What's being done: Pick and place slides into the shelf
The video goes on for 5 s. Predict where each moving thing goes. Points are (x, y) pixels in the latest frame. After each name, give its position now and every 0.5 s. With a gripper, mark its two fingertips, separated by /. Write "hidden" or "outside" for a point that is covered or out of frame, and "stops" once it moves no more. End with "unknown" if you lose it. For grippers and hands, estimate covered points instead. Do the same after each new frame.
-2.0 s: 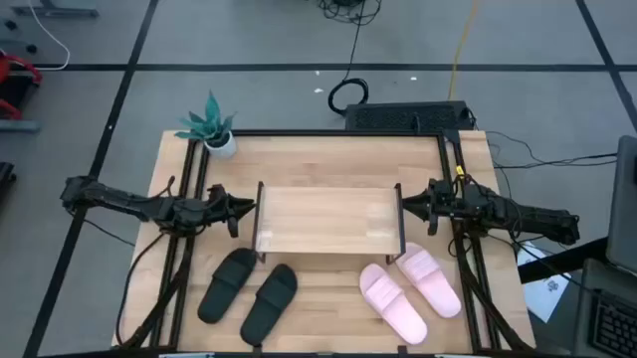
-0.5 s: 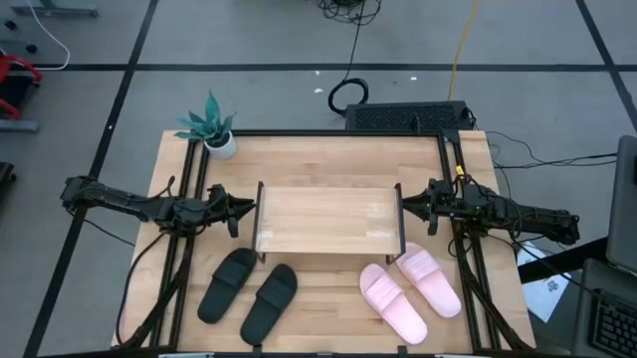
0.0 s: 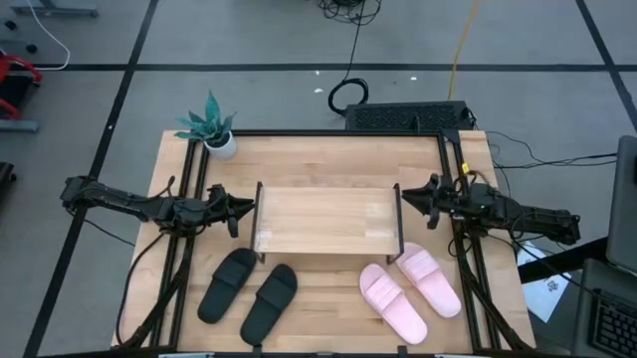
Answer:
robot's left gripper: (255, 202)/(256, 206) (254, 198)/(256, 201) (250, 194)/(252, 198) (211, 175)/(212, 178) (208, 178)/(208, 181) stops
robot's right gripper: (402, 195)/(402, 192) (424, 169)/(424, 165) (435, 154)/(436, 151) (434, 142)/(436, 137) (438, 163)/(439, 159) (442, 226)/(441, 224) (448, 226)/(445, 226) (435, 253)/(432, 252) (420, 307)/(418, 304) (434, 307)/(434, 305) (448, 283)/(450, 281)

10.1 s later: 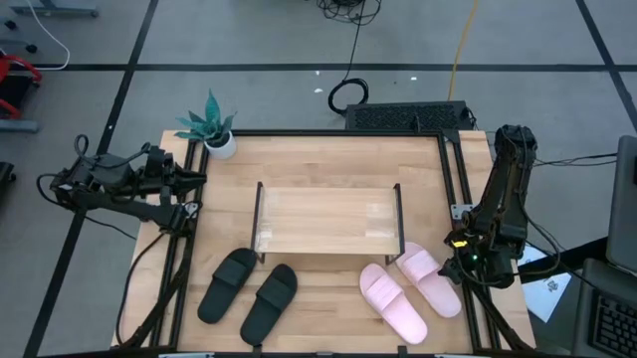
robot's right gripper: (439, 274)/(444, 268) (447, 279)/(453, 271) (439, 277)/(445, 268) (436, 271)/(442, 262) (434, 263)/(441, 254) (429, 259)/(435, 249) (424, 252)/(431, 244) (423, 257)/(430, 248) (426, 255)/(430, 251) (437, 254)/(437, 253) (437, 254)/(437, 254)

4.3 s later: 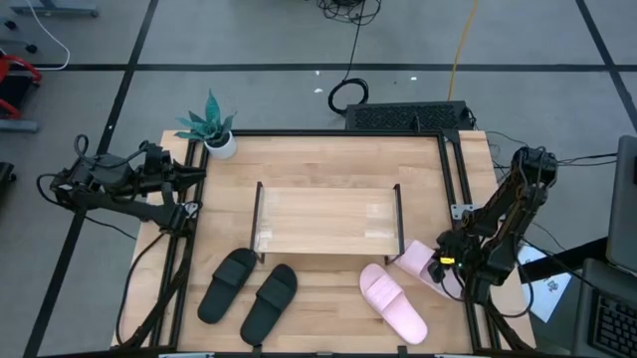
pink slide sandal: (427, 268) (428, 268) (430, 268) (431, 268) (433, 268) (440, 269) (448, 271) (452, 272) (451, 275) (450, 277) (434, 255)
robot's right gripper: (431, 252)/(432, 252) (438, 254)/(438, 254) (435, 252)/(435, 252) (433, 252)/(433, 252) (435, 251)/(435, 251) (438, 251)/(438, 251) (441, 251)/(441, 251) (460, 244)/(460, 244) (458, 242)/(458, 242) (466, 263)/(466, 263) (432, 235)/(432, 235)

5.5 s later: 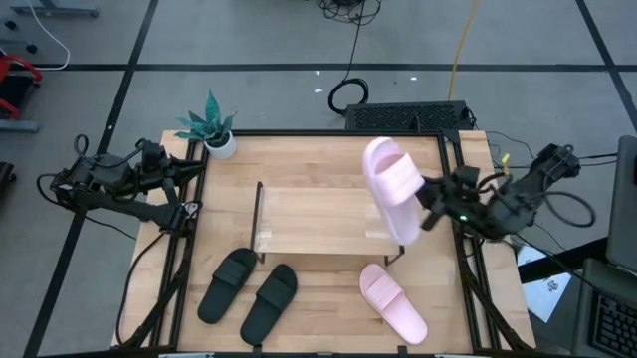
pink slide sandal: (394, 188) (379, 169) (381, 166) (377, 177) (368, 157) (379, 118) (389, 79) (430, 49) (453, 42) (419, 31) (400, 56)
robot's left gripper: (206, 164)/(207, 167) (205, 162)/(206, 165) (202, 155)/(204, 158) (203, 158)/(205, 161) (204, 159)/(205, 162) (204, 159)/(205, 162) (204, 159)/(205, 162) (204, 159)/(205, 162) (204, 159)/(205, 161) (201, 152)/(203, 154) (200, 149)/(201, 151)
robot's right gripper: (405, 175)/(405, 175) (396, 163)/(396, 163) (399, 159)/(399, 159) (391, 171)/(391, 171) (391, 146)/(391, 146) (420, 72)/(420, 72) (422, 60)/(422, 60) (441, 54)/(441, 54) (481, 39)/(481, 39) (445, 25)/(445, 25) (399, 47)/(399, 47)

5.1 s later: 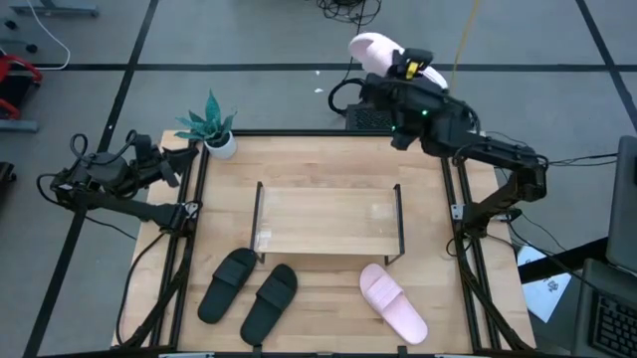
pink slide sandal: (397, 63) (390, 66) (383, 81) (365, 116) (351, 150) (344, 174) (341, 190) (342, 199) (335, 202) (329, 202) (326, 187)
robot's left gripper: (199, 148)/(201, 150) (197, 144)/(198, 146) (195, 143)/(197, 144) (194, 141)/(195, 141) (195, 143)/(196, 143) (197, 146)/(198, 145) (200, 150)/(201, 150) (233, 170)/(233, 174) (276, 192)/(275, 196) (302, 199)/(299, 208) (305, 197)/(302, 206)
robot's right gripper: (396, 52)/(396, 52) (405, 51)/(405, 51) (404, 71)/(404, 71) (382, 111)/(382, 111) (372, 145)/(372, 145) (359, 174)/(359, 174) (359, 185)/(359, 185) (356, 193)/(356, 193) (342, 196)/(342, 196) (343, 191)/(343, 191) (344, 172)/(344, 172)

